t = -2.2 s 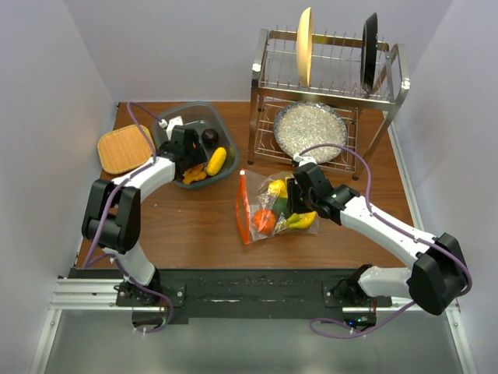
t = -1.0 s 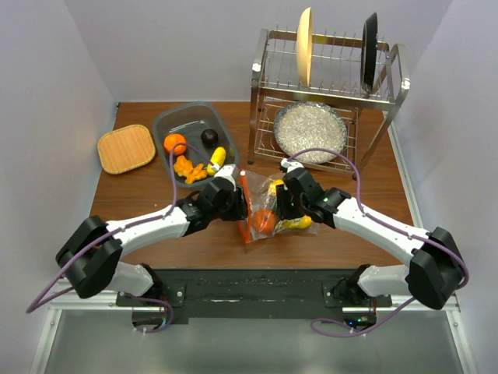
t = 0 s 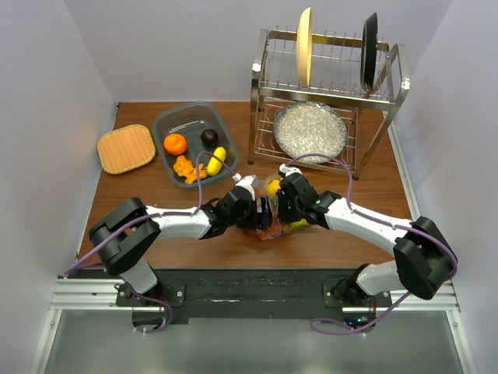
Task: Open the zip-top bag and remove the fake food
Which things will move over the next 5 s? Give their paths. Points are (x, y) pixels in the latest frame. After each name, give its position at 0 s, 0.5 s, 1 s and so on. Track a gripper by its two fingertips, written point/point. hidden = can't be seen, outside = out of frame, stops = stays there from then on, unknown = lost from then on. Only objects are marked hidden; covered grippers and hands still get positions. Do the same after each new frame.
small orange toy pumpkin: (270, 224) (269, 223) (268, 221) (255, 221) (236, 213) (208, 163) (194, 134) (188, 124) (182, 127) stops
robot's left gripper: (258, 222)/(276, 223) (264, 222)/(279, 223) (261, 222)/(274, 222) (244, 219)/(259, 220) (226, 216)/(242, 217) (197, 172)/(213, 168) (181, 117)/(194, 110) (178, 123)/(197, 115) (210, 176)/(213, 175) (248, 215)/(251, 214) (261, 218)/(274, 217)
robot's right gripper: (278, 217)/(280, 216) (281, 217)/(281, 217) (283, 217)/(284, 217) (288, 221)/(288, 221) (287, 219)/(288, 219) (287, 217)/(287, 217) (286, 212)/(288, 212) (284, 213)/(290, 211) (287, 210)/(293, 209) (291, 202)/(296, 201) (289, 202)/(293, 202)

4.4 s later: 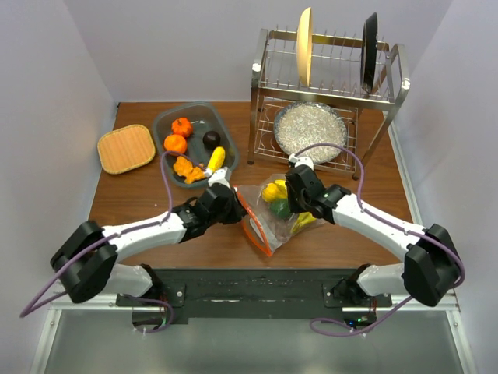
green toy lime: (280, 209) (281, 209) (277, 209) (269, 209) (266, 209) (264, 208) hidden hidden hidden (204, 152) (206, 151)
robot's left gripper: (244, 212)/(246, 212) (260, 218)/(271, 217) (261, 218)/(278, 217) (257, 213)/(275, 211) (256, 211)/(275, 208) (254, 209)/(273, 207) (249, 209)/(268, 209) (237, 207)/(256, 207) (203, 162)/(222, 156) (187, 152)/(208, 145) (193, 166)/(203, 163)
robot's right gripper: (291, 204)/(296, 203) (290, 202)/(293, 201) (282, 211)/(289, 210) (285, 202)/(290, 201) (274, 199)/(279, 198) (273, 203)/(281, 202) (276, 204)/(285, 203) (278, 204)/(286, 203) (279, 202)/(288, 202) (280, 201)/(292, 199) (279, 191)/(291, 190)

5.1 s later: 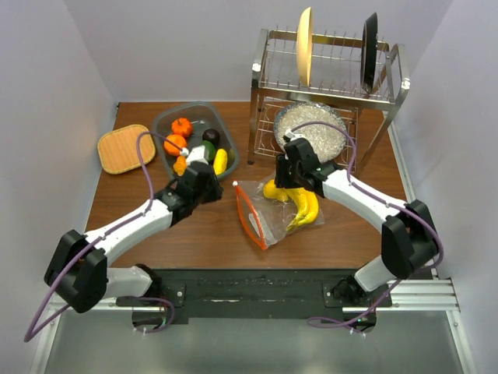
yellow toy pear: (275, 190) (275, 190) (271, 191) (266, 198) (262, 207) (258, 210) (242, 205) (201, 173) (196, 173) (195, 169) (195, 169)
robot's left gripper: (216, 190)/(221, 189) (248, 213)/(252, 213) (255, 217)/(258, 216) (252, 213)/(265, 211) (248, 205)/(266, 204) (249, 205)/(262, 204) (228, 201)/(243, 200) (185, 164)/(200, 159) (180, 164)/(202, 158) (218, 193)/(222, 193) (255, 219)/(257, 219)
robot's right gripper: (276, 182)/(285, 181) (279, 181)/(286, 181) (277, 180)/(285, 181) (272, 194)/(282, 194) (268, 202)/(279, 200) (270, 204)/(281, 203) (272, 200)/(282, 200) (273, 201)/(283, 200) (275, 196)/(292, 194) (308, 190)/(324, 192) (307, 200)/(319, 203)

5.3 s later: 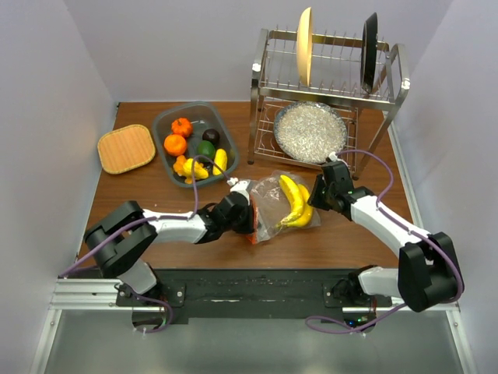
clear zip-top bag with orange zipper: (282, 206) (282, 211) (284, 217) (283, 218) (279, 215) (279, 214) (278, 214) (277, 214) (280, 216) (284, 216) (286, 214)
robot's left gripper: (260, 225)/(260, 225) (270, 231)/(278, 233) (279, 235)/(290, 242) (286, 235)/(298, 243) (288, 230)/(301, 239) (283, 225)/(297, 232) (281, 228)/(290, 234) (284, 230)/(292, 236) (284, 230)/(293, 237) (289, 223)/(304, 234) (295, 220)/(304, 226)
robot's right gripper: (308, 201)/(311, 202) (308, 203)/(308, 203) (309, 203)/(311, 204) (302, 212)/(317, 215) (298, 221)/(302, 222) (297, 221)/(300, 222) (297, 221)/(305, 222) (298, 221)/(301, 222) (305, 215)/(305, 215) (309, 219)/(309, 219) (311, 220)/(311, 220)

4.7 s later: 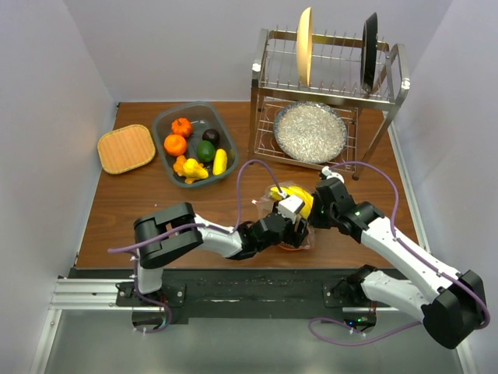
clear zip-top bag with orange zipper: (286, 215) (285, 213) (286, 216) (290, 214) (293, 211) (291, 209) (287, 206) (283, 204) stops
yellow toy banana bunch: (294, 203) (297, 201) (292, 204) (291, 209) (287, 222) (273, 209) (254, 179) (213, 147) (203, 127) stops
robot's left gripper: (293, 219)/(308, 230) (293, 222)/(297, 225) (283, 224)/(287, 227) (283, 221)/(286, 222) (280, 234)/(283, 236) (268, 247)/(270, 249) (253, 209)/(255, 212) (212, 160)/(216, 160) (207, 137)/(211, 136) (204, 134)/(215, 134) (186, 136)/(211, 132)
robot's right gripper: (309, 220)/(309, 220) (313, 220)/(313, 220) (315, 215)/(315, 215) (315, 211)/(315, 211) (315, 206)/(315, 206) (314, 205)/(314, 205) (314, 203)/(314, 203) (312, 203)/(312, 203) (311, 203)/(311, 203) (309, 204)/(311, 204) (300, 202)/(317, 204)

